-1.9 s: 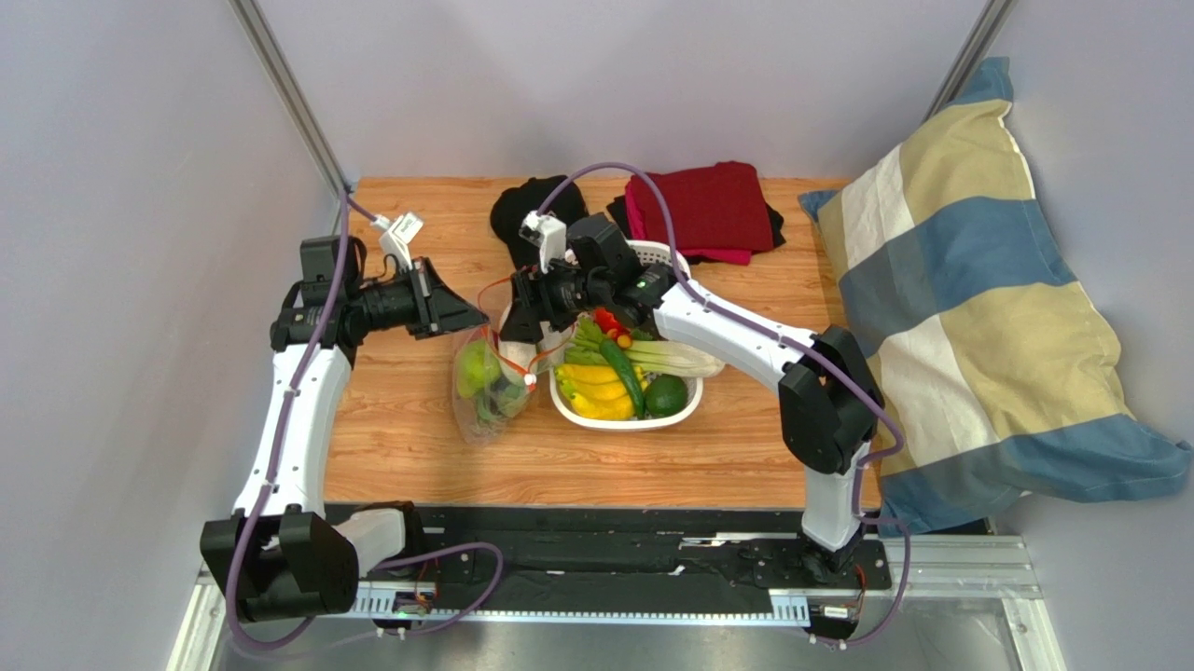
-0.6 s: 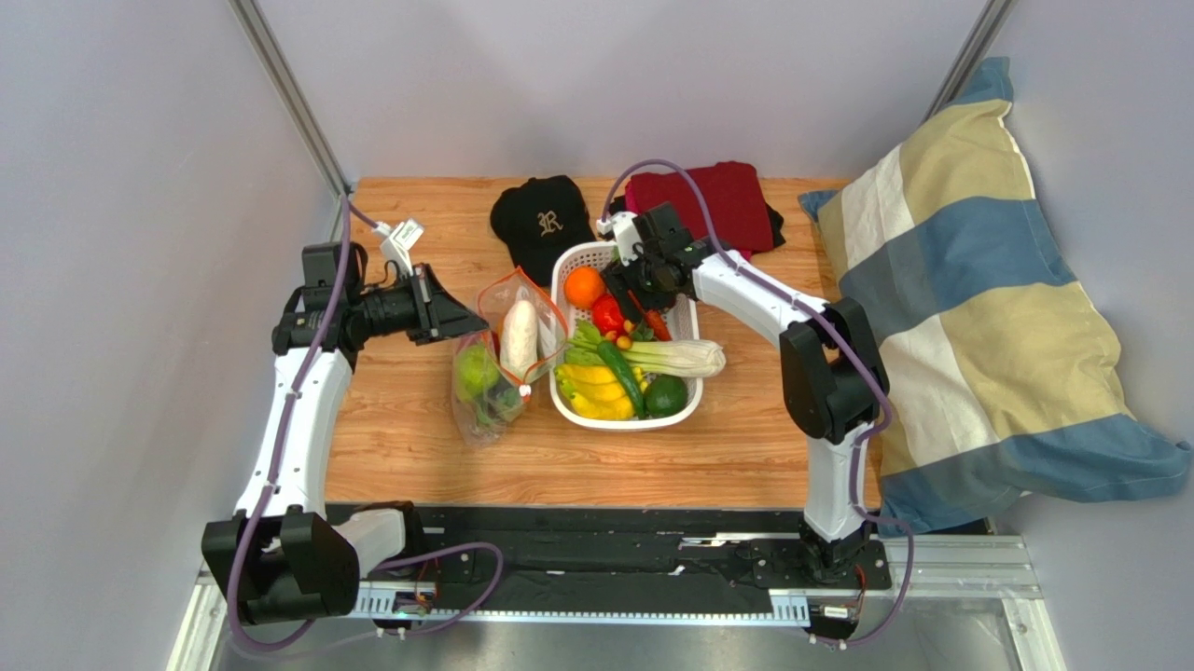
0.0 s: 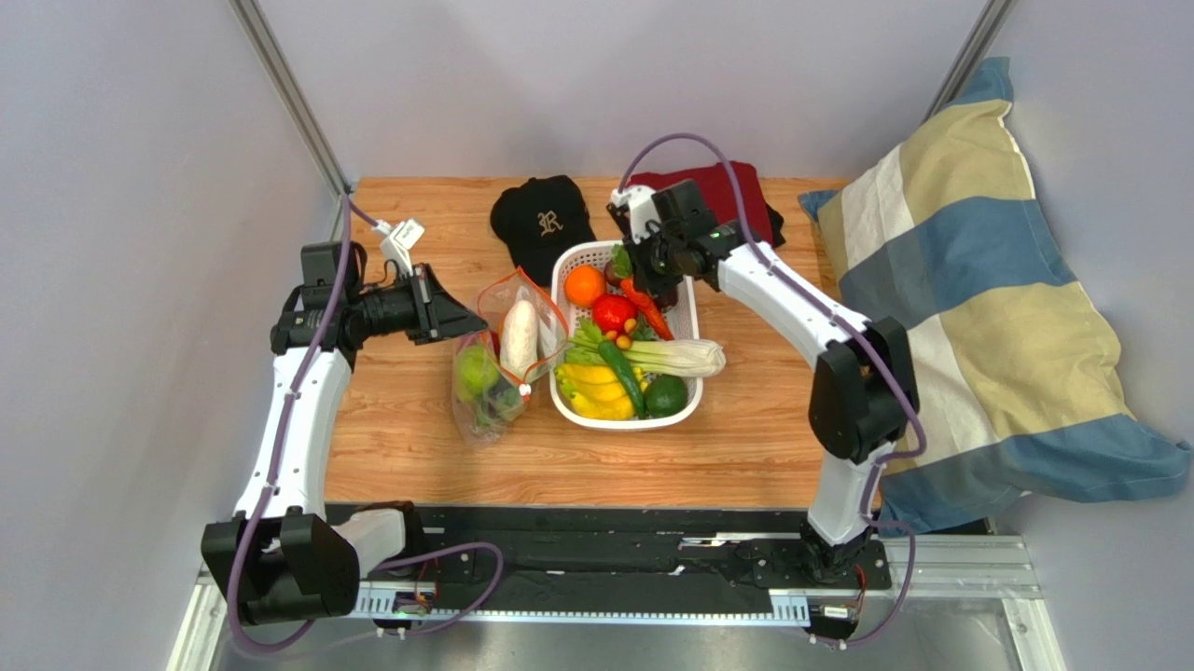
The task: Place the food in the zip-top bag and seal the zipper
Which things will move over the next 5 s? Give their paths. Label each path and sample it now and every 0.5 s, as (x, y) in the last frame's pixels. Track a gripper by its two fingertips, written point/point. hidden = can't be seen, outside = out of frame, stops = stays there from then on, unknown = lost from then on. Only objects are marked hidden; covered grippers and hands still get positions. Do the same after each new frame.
orange carrot: (640, 295) (640, 296) (644, 303) (645, 306) (643, 282) (577, 230) (512, 310) (509, 346) (505, 348) stops
right gripper: (634, 285)/(651, 293) (566, 250)/(592, 261) (602, 286)/(629, 286) (620, 298)/(641, 294) (622, 268)/(637, 269) (565, 203)/(579, 217) (496, 279)/(511, 289) (494, 315)/(507, 322) (491, 314)/(504, 321) (487, 316)/(505, 327) (503, 327)/(537, 336)

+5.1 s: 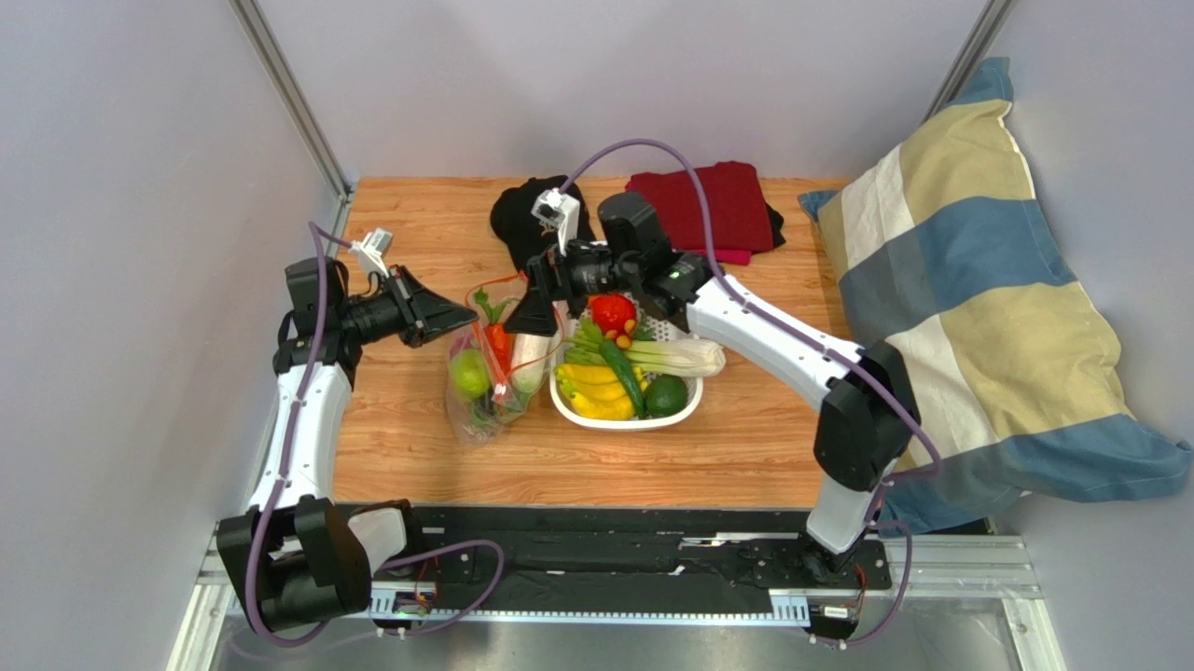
orange carrot: (496, 343) (496, 345) (496, 346) (492, 354) (476, 356) (475, 353) (466, 341) stops
white radish: (528, 358) (530, 356) (527, 359) (516, 364) (496, 371) (494, 370) (486, 356) stops
green-orange mango: (509, 401) (509, 401) (507, 402) (501, 398) (512, 388) stops
dark round fruit: (481, 410) (481, 410) (480, 411) (472, 410) (473, 403) (479, 407) (474, 395) stops
left gripper: (480, 315)/(478, 319) (478, 322)/(476, 326) (480, 324)/(478, 327) (488, 315)/(486, 319) (479, 288)/(471, 298) (399, 333)/(383, 350) (415, 340)/(424, 366) (430, 341)/(443, 364) (435, 331)/(444, 348) (440, 328)/(442, 334) (444, 334)/(446, 337)
right gripper: (507, 326)/(545, 334) (548, 371)/(585, 369) (532, 383)/(553, 382) (506, 387)/(516, 388) (470, 373)/(480, 375) (469, 358)/(479, 360) (463, 337)/(472, 341) (464, 323)/(474, 329) (467, 318)/(475, 325) (468, 319)/(478, 330) (454, 333)/(503, 341)

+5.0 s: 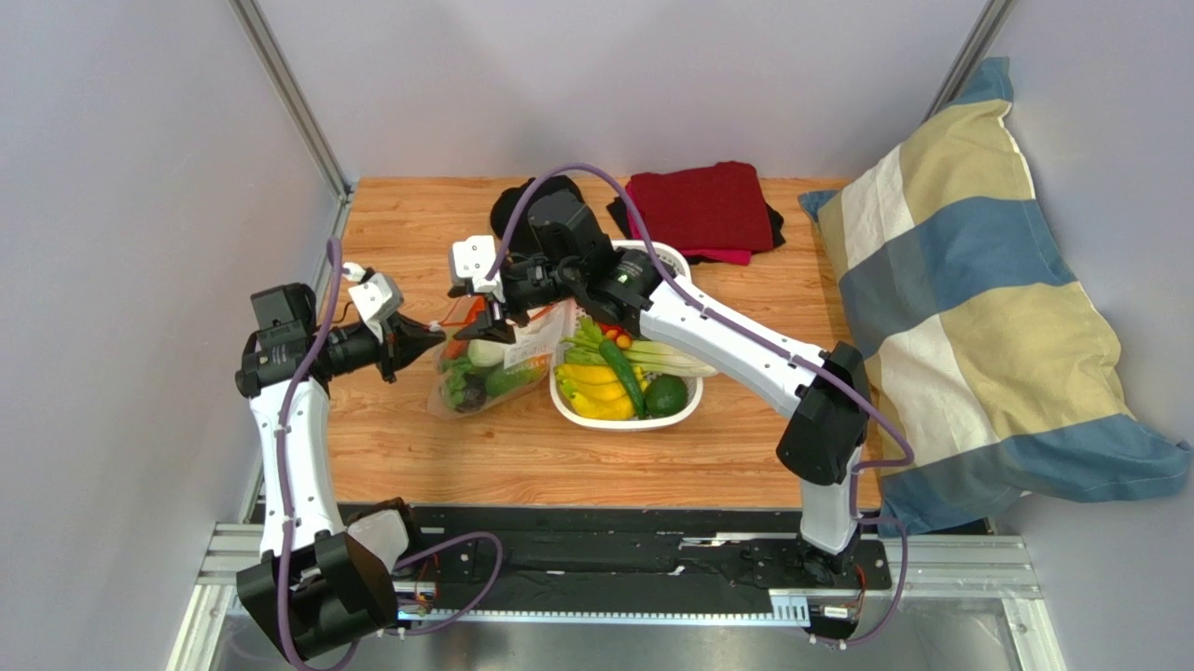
clear zip-top bag: (496, 358) (496, 360) (496, 360) (496, 360) (498, 358) (490, 354) (482, 348) (473, 349) (463, 399) (454, 382) (459, 370)
orange carrot: (466, 334) (468, 337) (468, 337) (468, 339) (470, 336) (468, 331) (462, 326) (454, 328) (445, 368) (444, 355) (444, 335)
white radish: (487, 350) (489, 352) (489, 354) (489, 354) (492, 350) (496, 341) (496, 335) (488, 339) (480, 378) (469, 344) (473, 327)
light green fruit: hidden hidden hidden hidden hidden (453, 365) (449, 361) (438, 359) (433, 414) (428, 393) (427, 374)
green-orange mango: (511, 378) (511, 380) (511, 380) (511, 382) (514, 379) (508, 375) (499, 371) (489, 373) (485, 417) (468, 378) (472, 351)
dark round fruit: (468, 391) (468, 391) (468, 391) (468, 391) (467, 391) (453, 389) (441, 383) (427, 384) (420, 449) (411, 429) (410, 410)
pink dragon fruit: hidden hidden hidden hidden hidden hidden hidden hidden (485, 449) (476, 421) (476, 397)
left gripper: (444, 334)/(446, 337) (446, 337)/(446, 341) (446, 340)/(446, 344) (446, 343)/(446, 346) (444, 341)/(444, 345) (435, 330)/(435, 334) (422, 320)/(422, 324) (409, 319)/(409, 325) (395, 345)/(395, 351) (383, 317)/(385, 325) (401, 188)/(415, 243)
right gripper: (453, 334)/(504, 341) (438, 356)/(481, 353) (446, 341)/(470, 348) (449, 334)/(460, 339) (471, 321)/(479, 324) (527, 304)/(535, 308) (571, 292)/(579, 295) (571, 302)/(579, 306) (552, 332)/(559, 336) (523, 306)/(537, 315) (562, 209)/(582, 237)

